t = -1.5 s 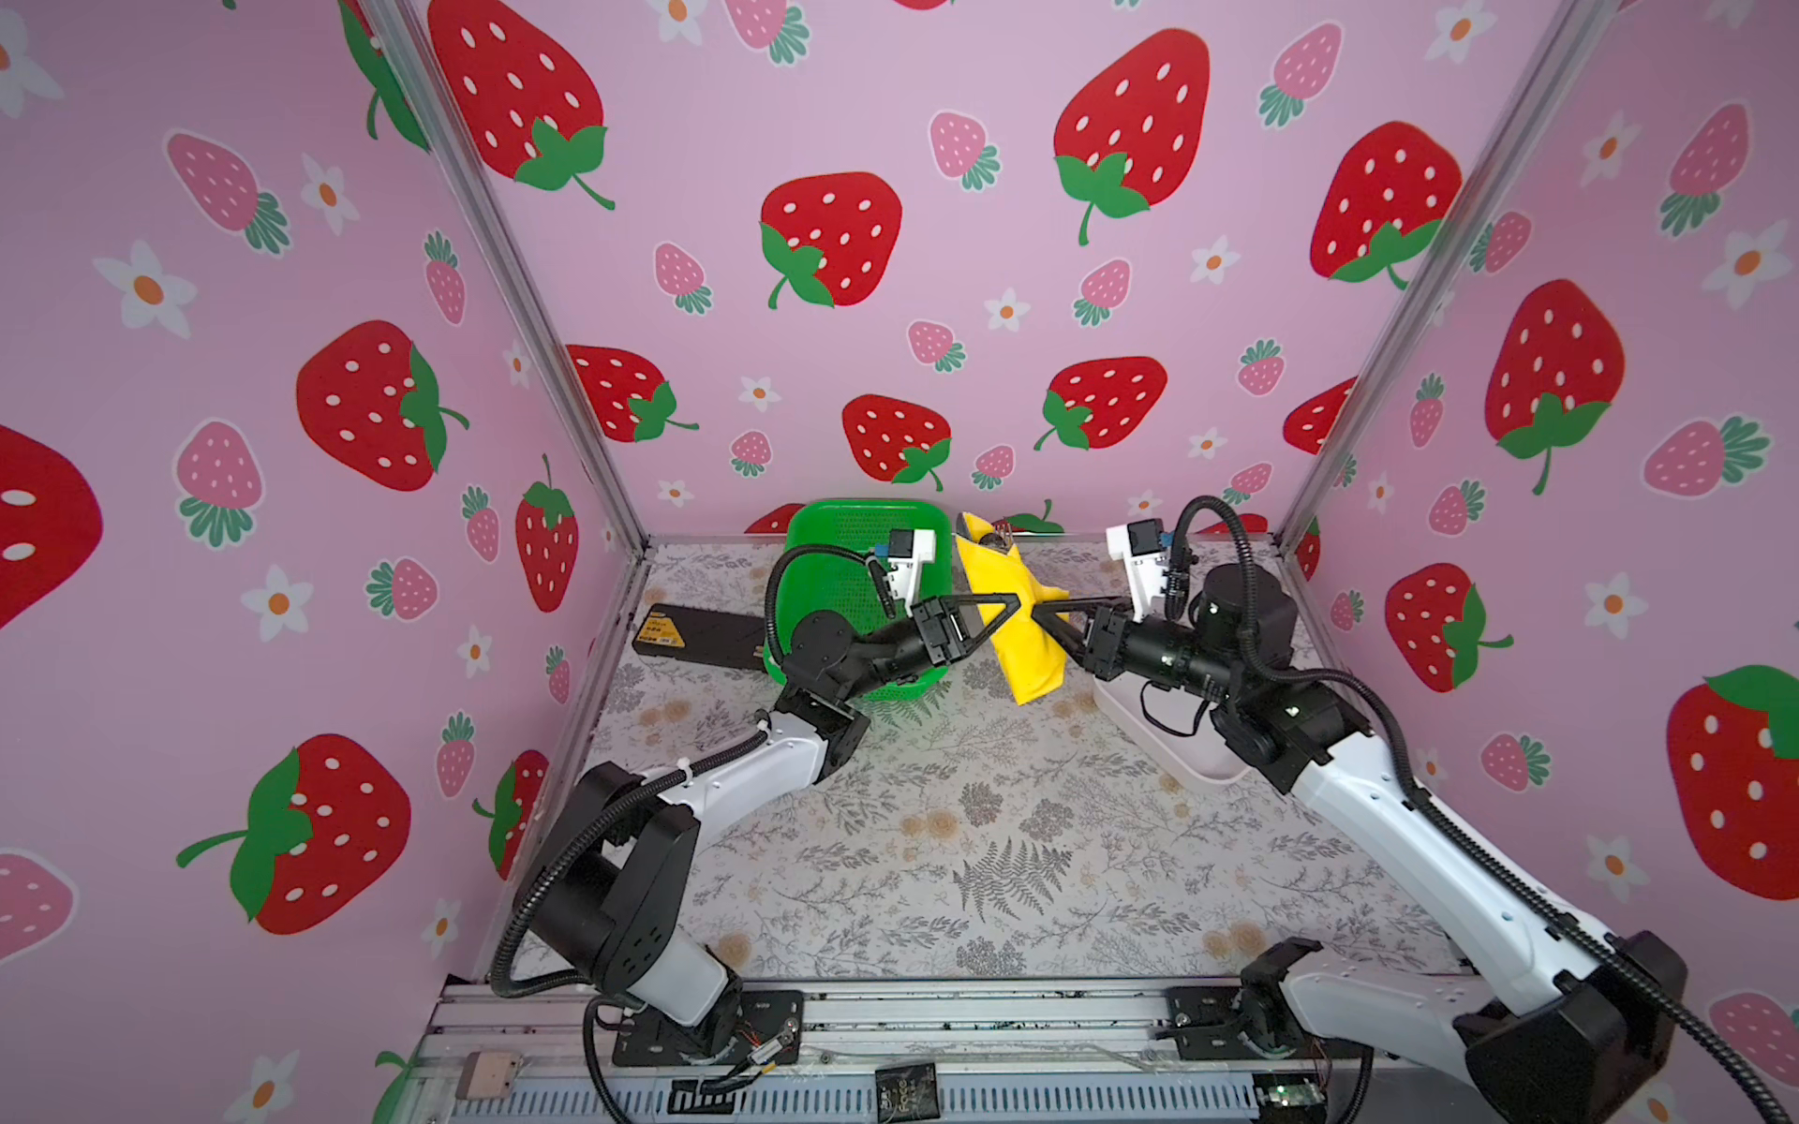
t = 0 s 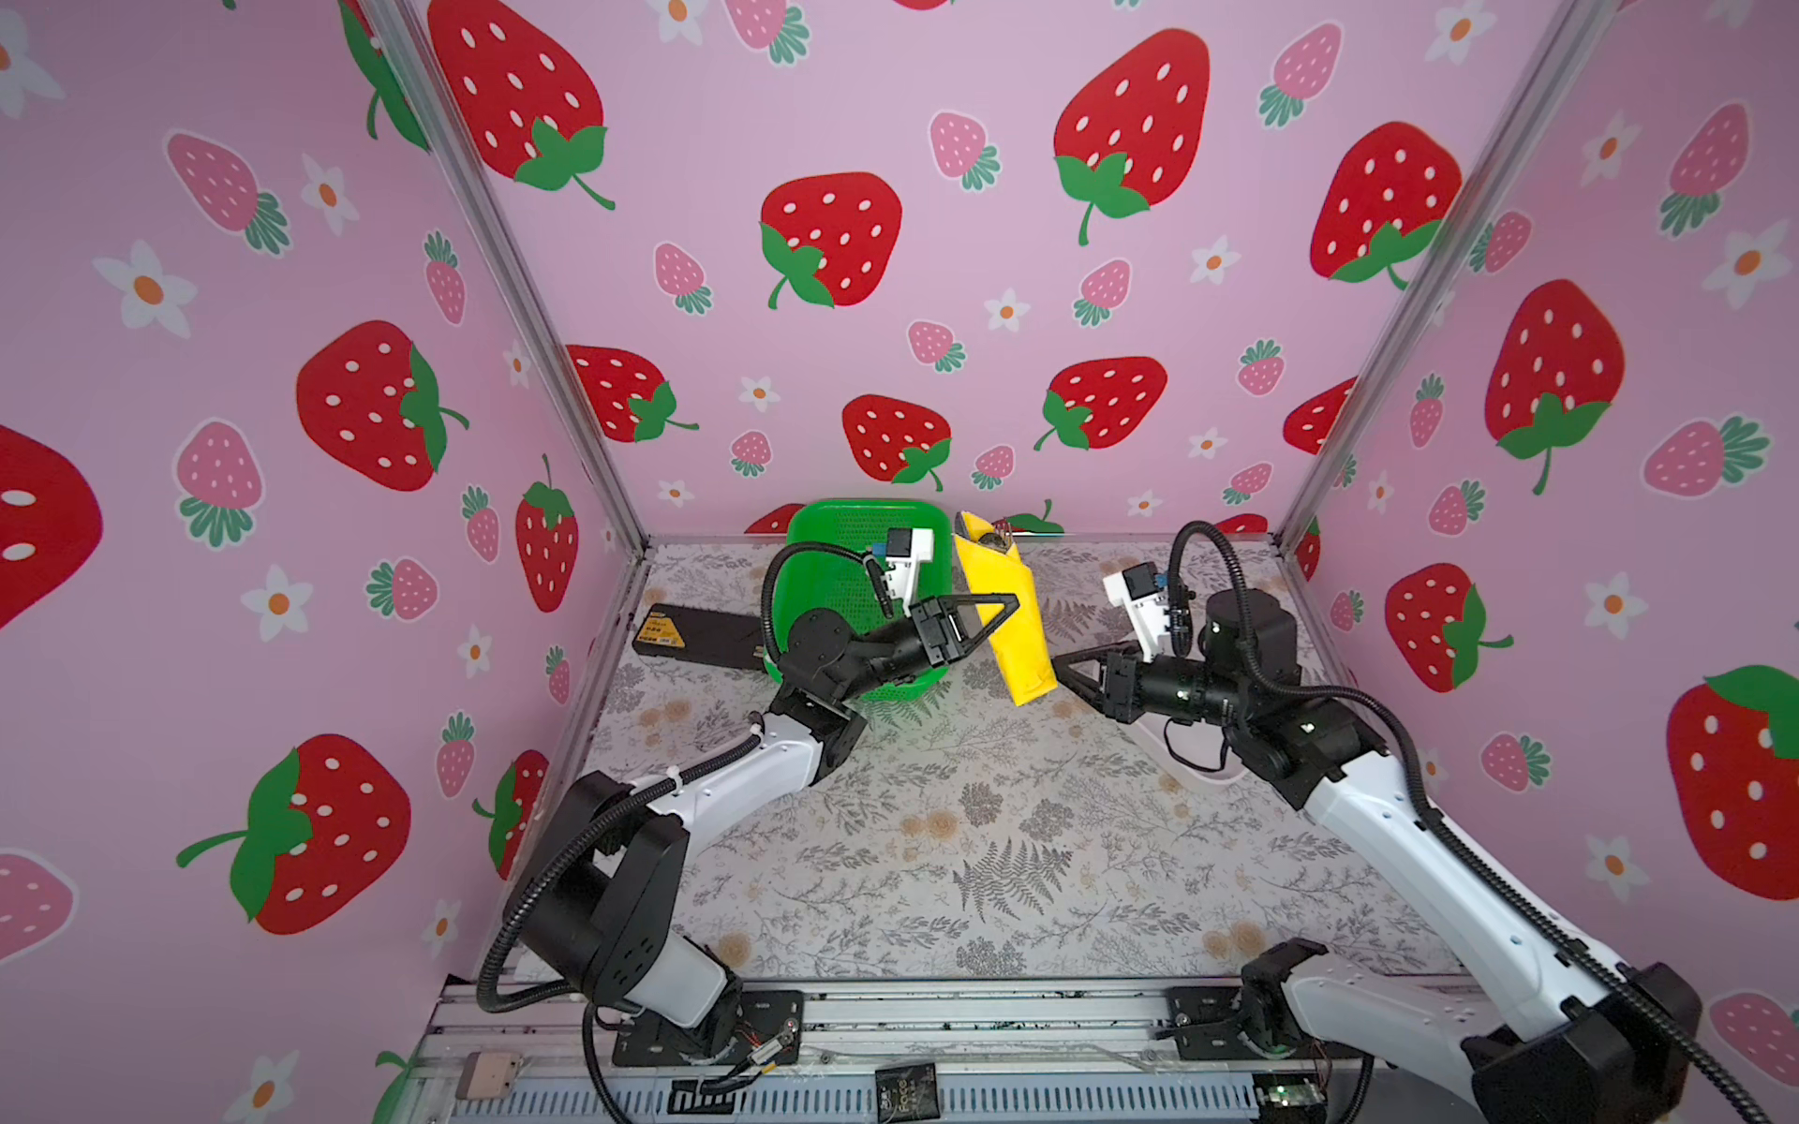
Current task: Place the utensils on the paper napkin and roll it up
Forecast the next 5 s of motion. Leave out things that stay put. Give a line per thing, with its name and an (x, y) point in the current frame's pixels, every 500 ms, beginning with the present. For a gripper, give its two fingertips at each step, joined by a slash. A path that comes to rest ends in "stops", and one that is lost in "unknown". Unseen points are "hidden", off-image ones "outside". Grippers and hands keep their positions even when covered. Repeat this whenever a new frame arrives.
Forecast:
robot's right gripper: (1053, 670)/(1059, 668) (1102, 634)/(1112, 630) (1048, 629)/(1056, 622) (1033, 638)/(1043, 632) (1023, 655)/(1031, 649) (1016, 666)/(1018, 660) stops

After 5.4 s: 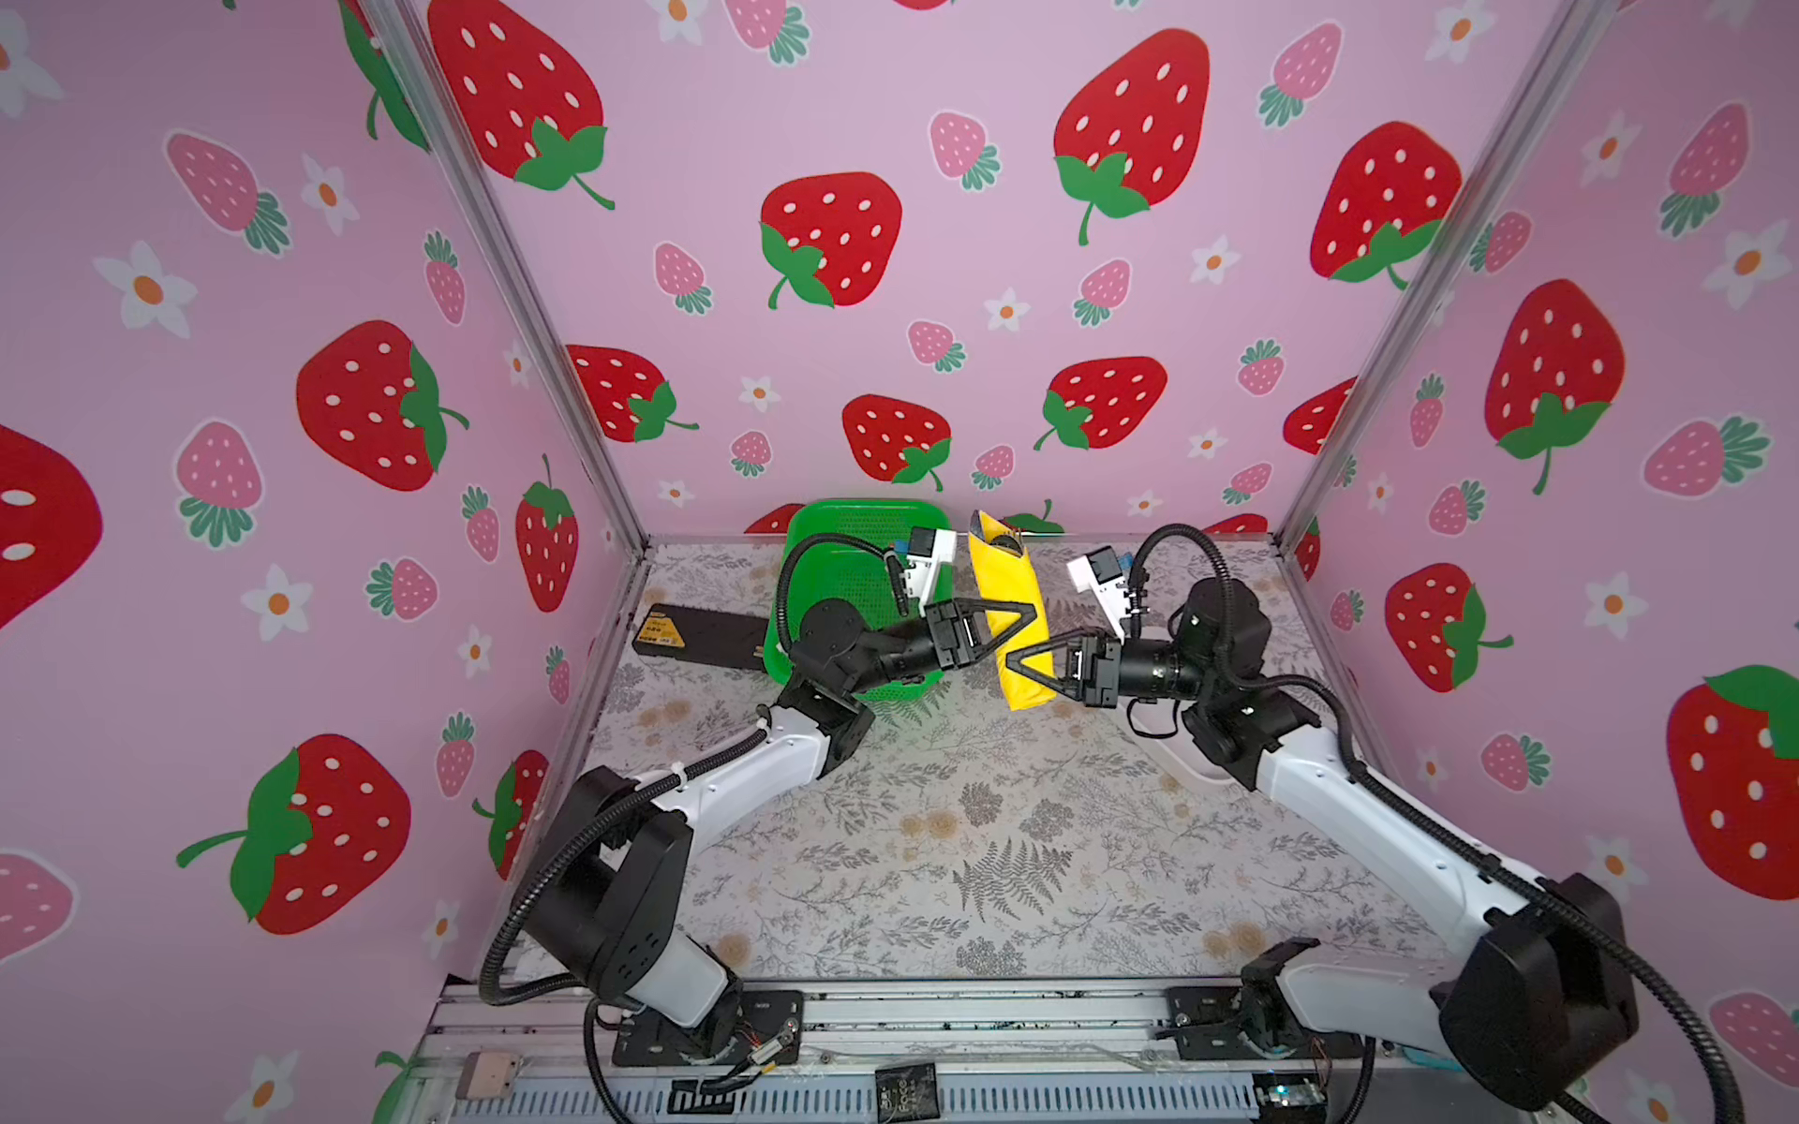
robot's right gripper: (1014, 669)/(1013, 668) (1016, 669)/(1016, 668) (1027, 668)/(1026, 664) (1056, 682)/(1056, 679) (1054, 699)/(1055, 698) (1071, 673)/(1072, 669) (1050, 685)/(1050, 684) (1045, 705)/(1046, 704) (1055, 682)/(1056, 680) (1036, 697)/(1037, 696) (1063, 689)/(1070, 685)

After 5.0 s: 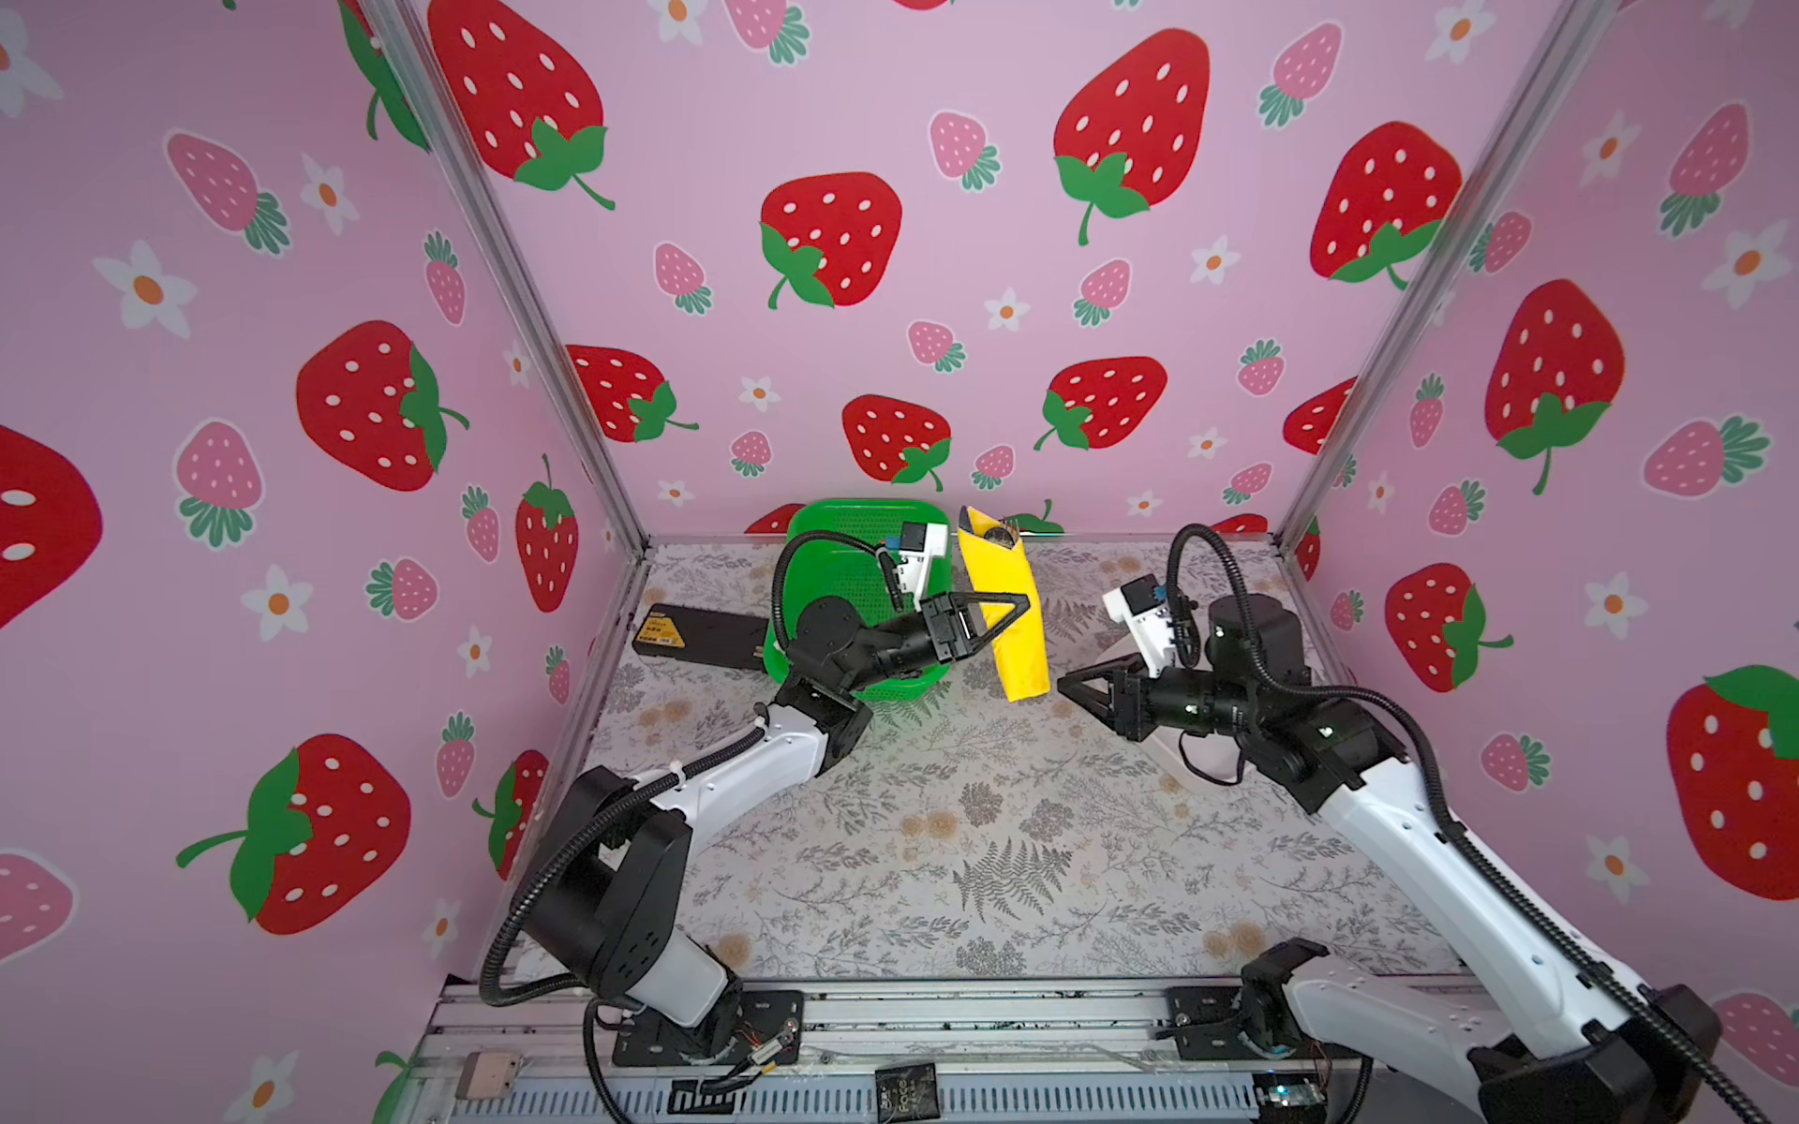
yellow napkin roll with utensils: (1003, 604) (1006, 604) (1008, 608) (1010, 609) (1012, 607) (1014, 607) (1015, 609) (1012, 610) (996, 614) (944, 612) (906, 608)
robot's left gripper: (1028, 603)/(1028, 602) (1029, 606)/(1029, 606) (1031, 611)/(1031, 611) (1032, 613)/(1032, 613) (1032, 616)/(1034, 615) (1029, 622)/(1032, 620) (1030, 623)/(1033, 622) (1031, 622)/(1032, 622) (1020, 623)/(1020, 623) (952, 608)/(952, 608) (916, 609)/(917, 608)
robot's right gripper: (1063, 689)/(1070, 685) (1054, 647)/(1059, 635) (1019, 664)/(1017, 657) (1013, 663)/(1011, 661) (1012, 659)/(1012, 659) (1012, 657)/(1013, 656) (1011, 661)/(1011, 660) (1011, 662)/(1011, 661) (1019, 653)/(1023, 648) (1027, 644)/(1037, 640) (1003, 654)/(1014, 653)

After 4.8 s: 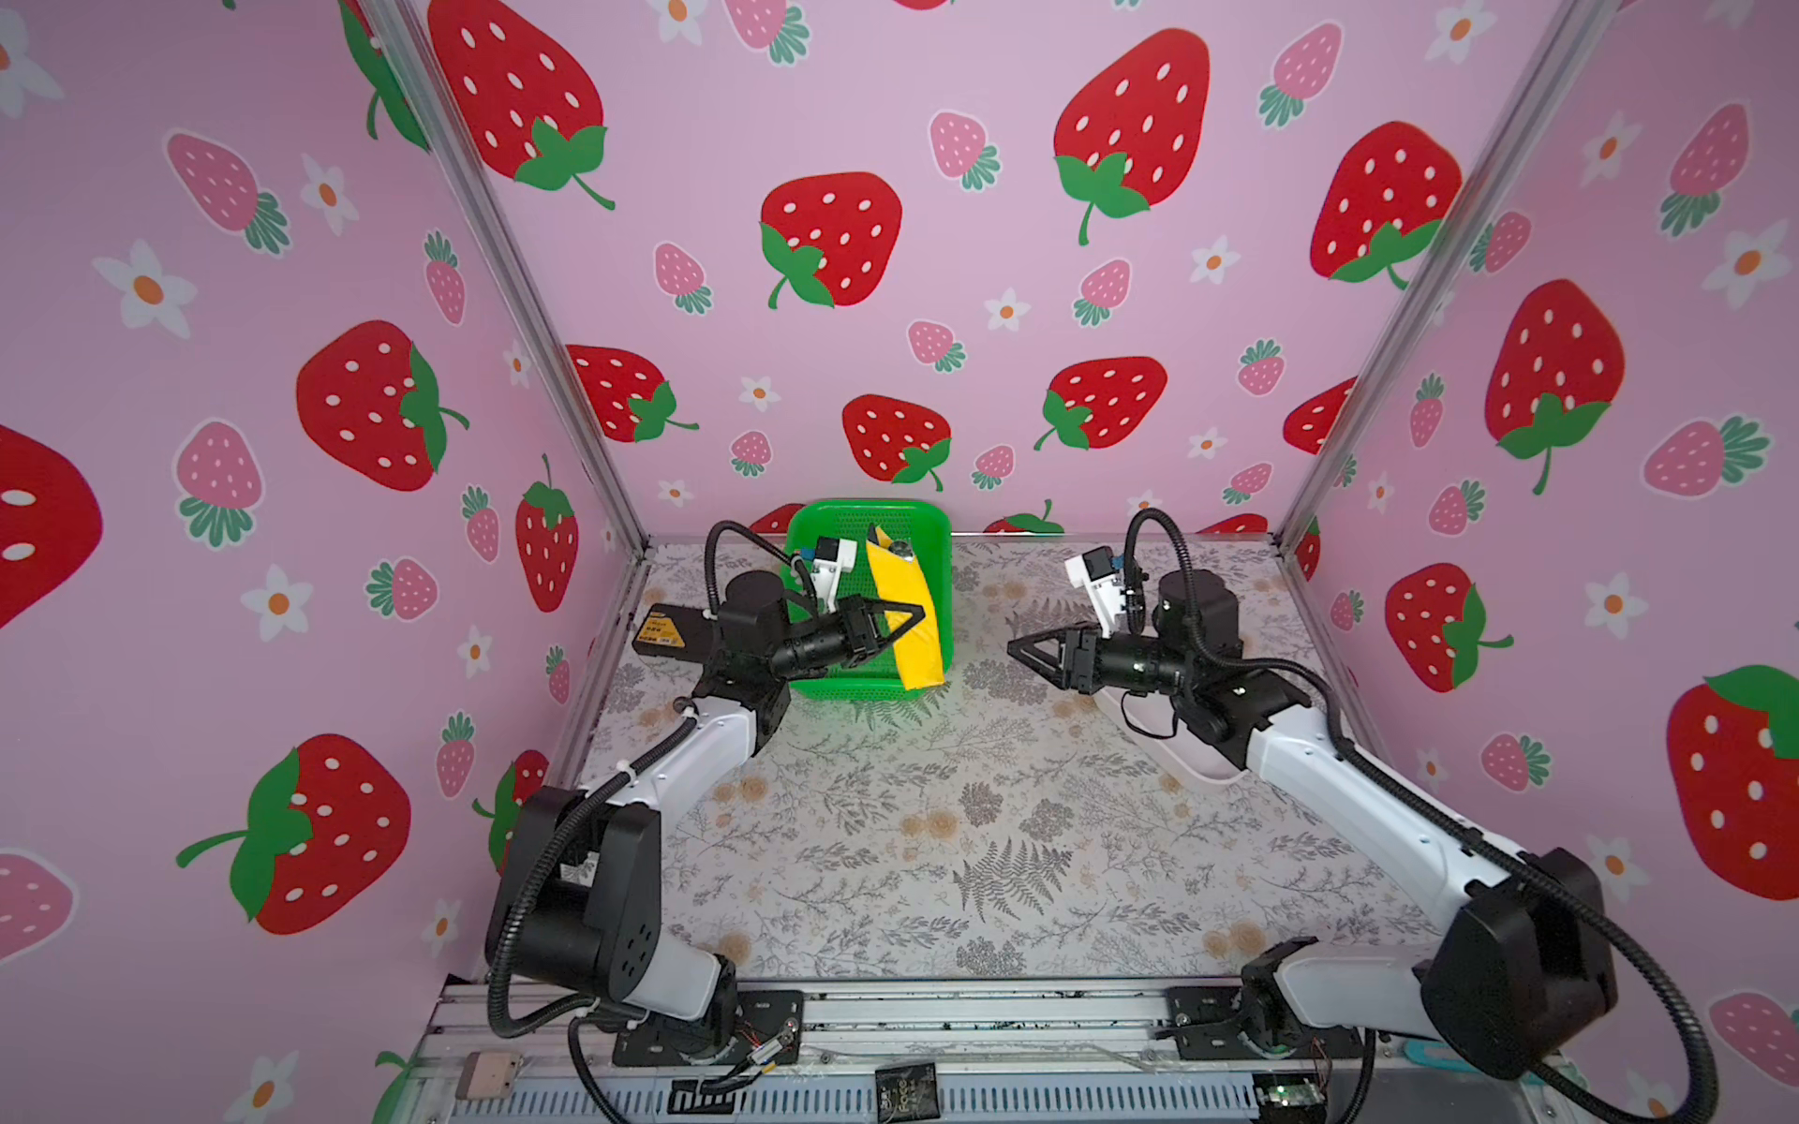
robot's right gripper: (1014, 650)/(1024, 647) (990, 657)/(1002, 659) (978, 643)/(991, 648) (972, 625)/(988, 632) (968, 630)/(984, 639) stops

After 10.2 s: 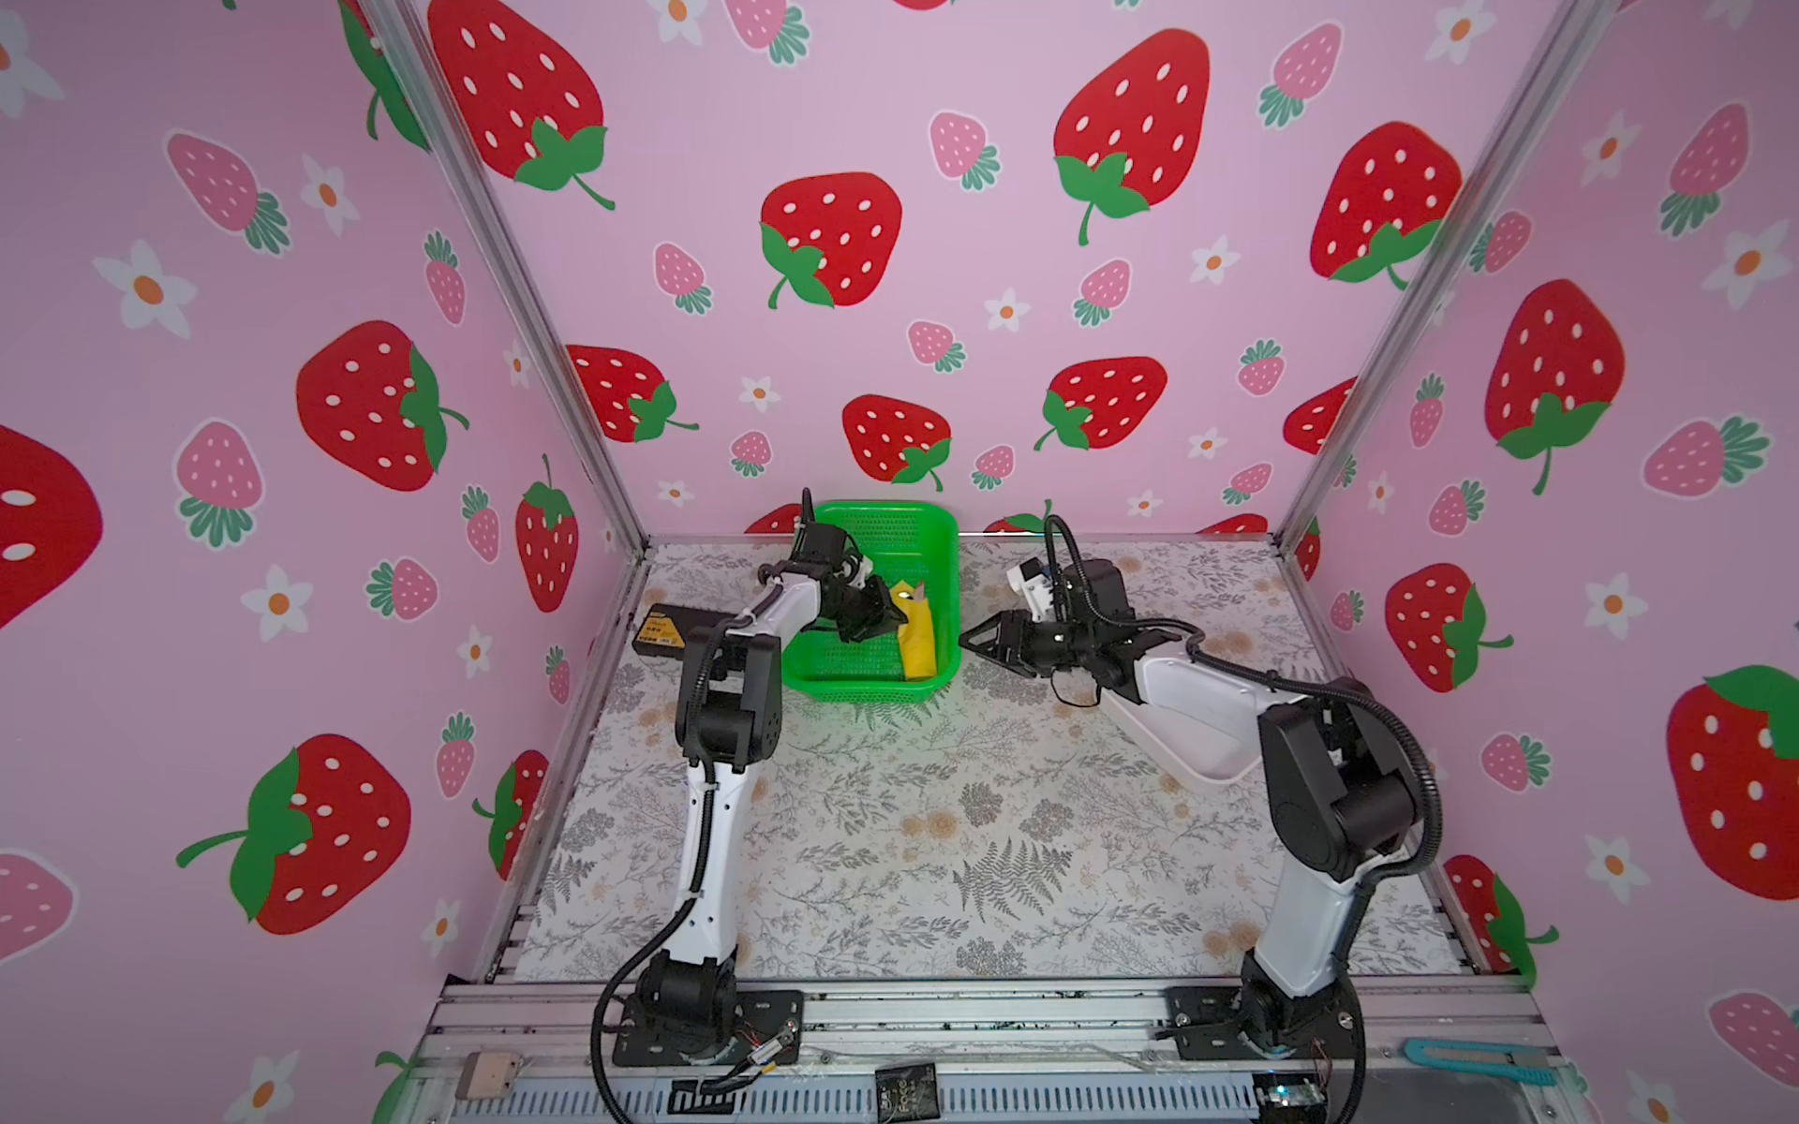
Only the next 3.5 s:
robot's left gripper: (905, 623)/(910, 619) (906, 623)/(919, 613) (877, 601)/(898, 592) (731, 692)/(802, 680) (684, 744)/(757, 729) (695, 731)/(763, 720) (708, 713)/(773, 703) (702, 700)/(766, 688)
robot's right gripper: (961, 638)/(975, 649) (964, 637)/(977, 648) (1046, 590)/(1077, 596) (1204, 678)/(1274, 693) (1207, 681)/(1276, 694) (1188, 682)/(1256, 688) stops

